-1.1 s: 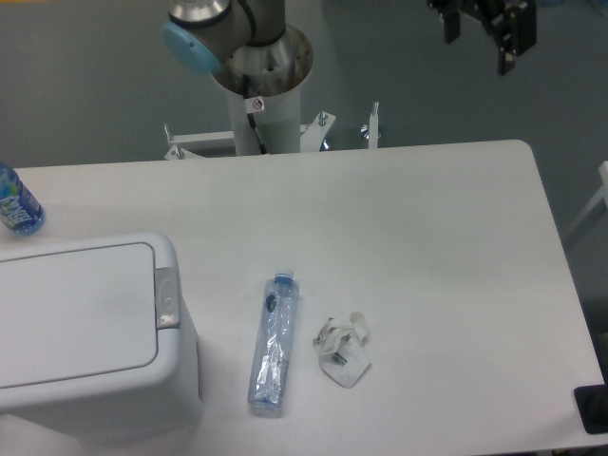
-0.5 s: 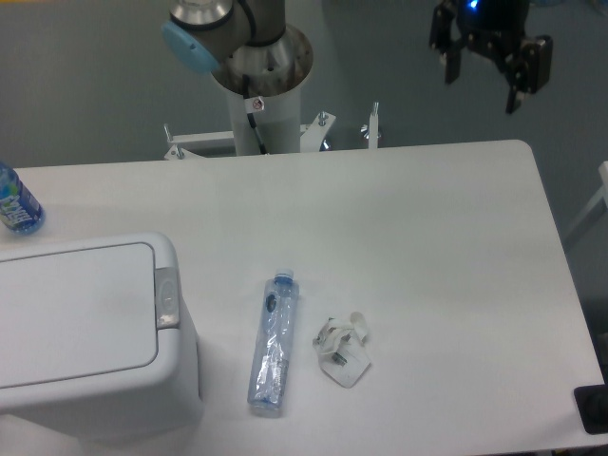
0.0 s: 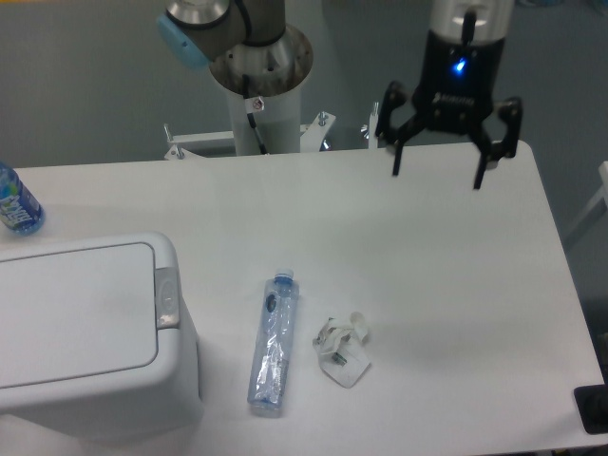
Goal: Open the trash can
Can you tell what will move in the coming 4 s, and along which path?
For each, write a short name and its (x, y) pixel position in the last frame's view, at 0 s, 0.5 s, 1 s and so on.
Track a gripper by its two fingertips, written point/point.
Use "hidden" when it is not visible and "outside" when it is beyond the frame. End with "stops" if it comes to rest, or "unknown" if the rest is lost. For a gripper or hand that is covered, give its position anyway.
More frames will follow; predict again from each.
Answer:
gripper: (473, 186)/(398, 174) (402, 251)/(327, 242) (343, 279)/(269, 266) (288, 298)/(216, 283) (257, 315)/(184, 300) (243, 322)/(171, 306) (244, 326)/(172, 310) (245, 327)/(173, 312) (247, 324)/(171, 307)

